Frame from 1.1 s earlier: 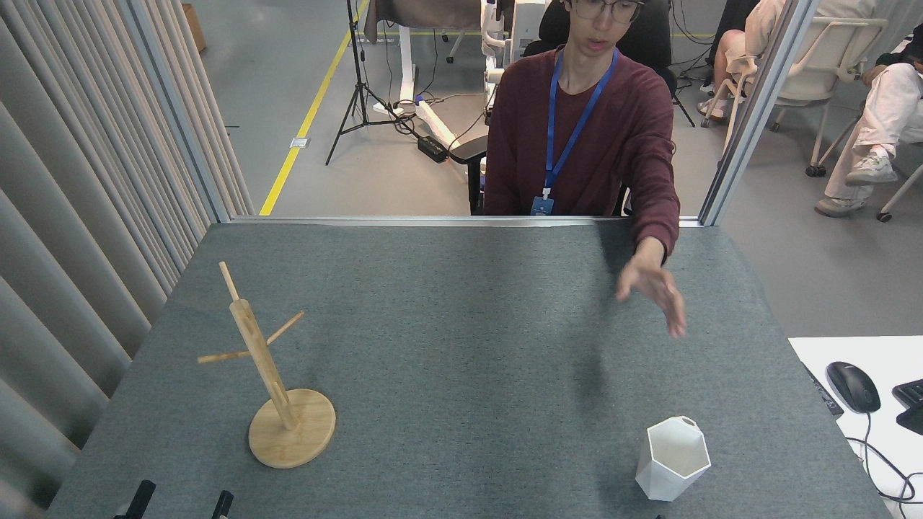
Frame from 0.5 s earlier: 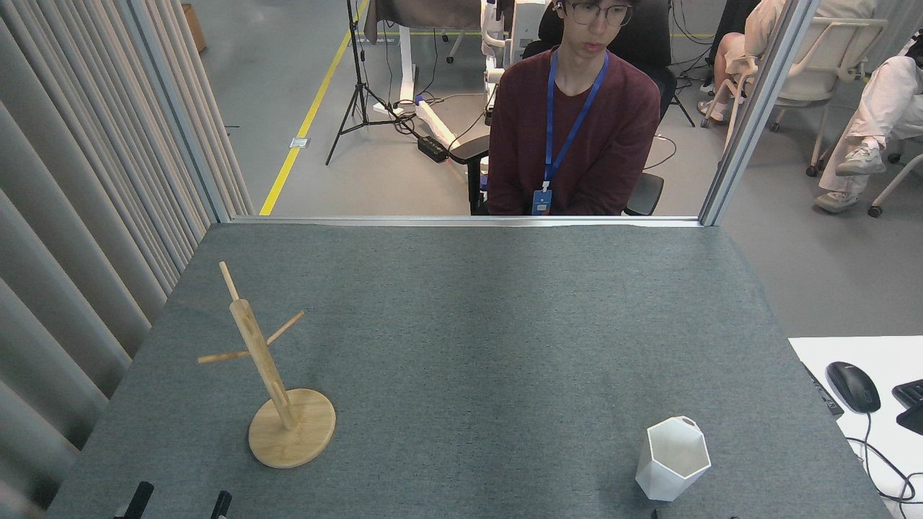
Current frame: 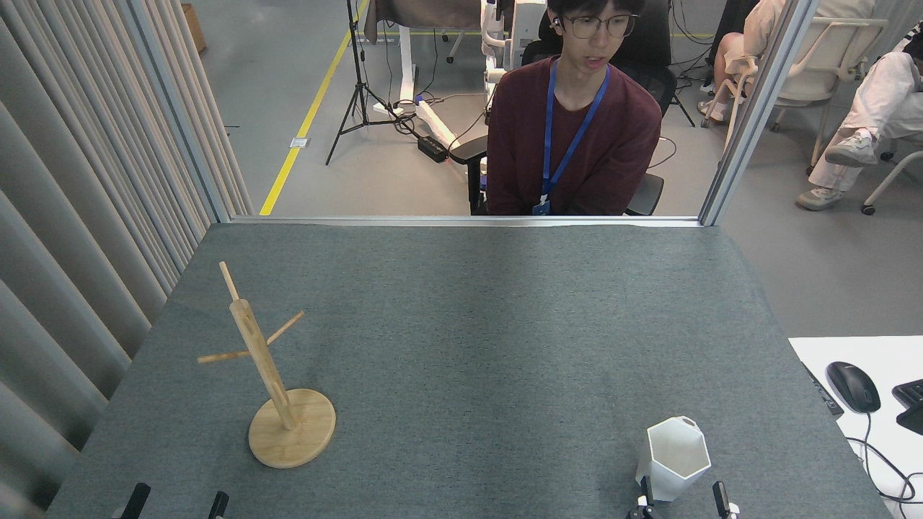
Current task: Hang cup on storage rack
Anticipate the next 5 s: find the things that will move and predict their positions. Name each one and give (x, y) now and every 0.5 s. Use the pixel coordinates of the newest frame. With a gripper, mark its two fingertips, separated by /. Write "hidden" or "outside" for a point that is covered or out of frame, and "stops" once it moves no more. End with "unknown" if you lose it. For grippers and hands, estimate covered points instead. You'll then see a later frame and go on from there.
white hexagonal cup: (672, 458) (672, 458) (674, 453) (653, 419) (543, 401) (450, 432) (425, 470) (417, 483) (414, 478) (401, 480) (293, 460)
robot's left gripper: (149, 481)/(221, 488) (142, 482)/(215, 488) (138, 482)/(211, 488) (179, 475)/(249, 487) (383, 484)/outside (421, 474)/outside (418, 466)/(468, 518) (425, 461)/(461, 498) (440, 465)/(444, 470) (427, 468)/(432, 473) (332, 441)/(335, 443)
robot's right gripper: (713, 481)/(646, 478) (705, 464)/(641, 462) (686, 451)/(648, 449) (683, 417)/(651, 416) (539, 379)/(506, 388) (469, 432)/(435, 446) (435, 465)/(400, 484) (428, 485)/(393, 505) (455, 481)/outside (488, 438)/(406, 471) (716, 475)/(647, 463)

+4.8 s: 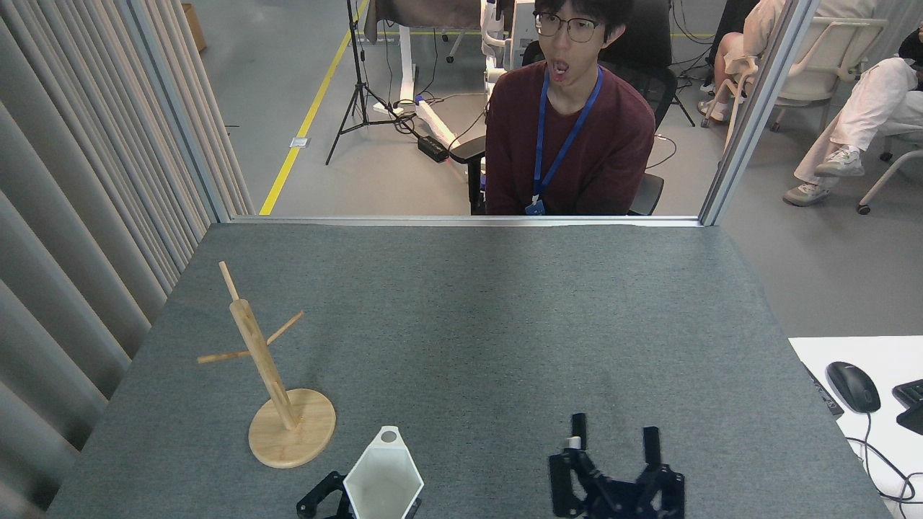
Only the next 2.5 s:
white hexagonal cup: (384, 479) (197, 440) (186, 408) (209, 390) (234, 385) (238, 393)
robot's left gripper: (403, 468)/(408, 473) (215, 422)/(219, 423) (194, 392)/(198, 393) (212, 376)/(219, 378) (205, 368)/(272, 390) (196, 399)/(263, 422)
robot's right gripper: (655, 425)/(589, 414) (721, 489)/(649, 480) (719, 495)/(647, 486) stops

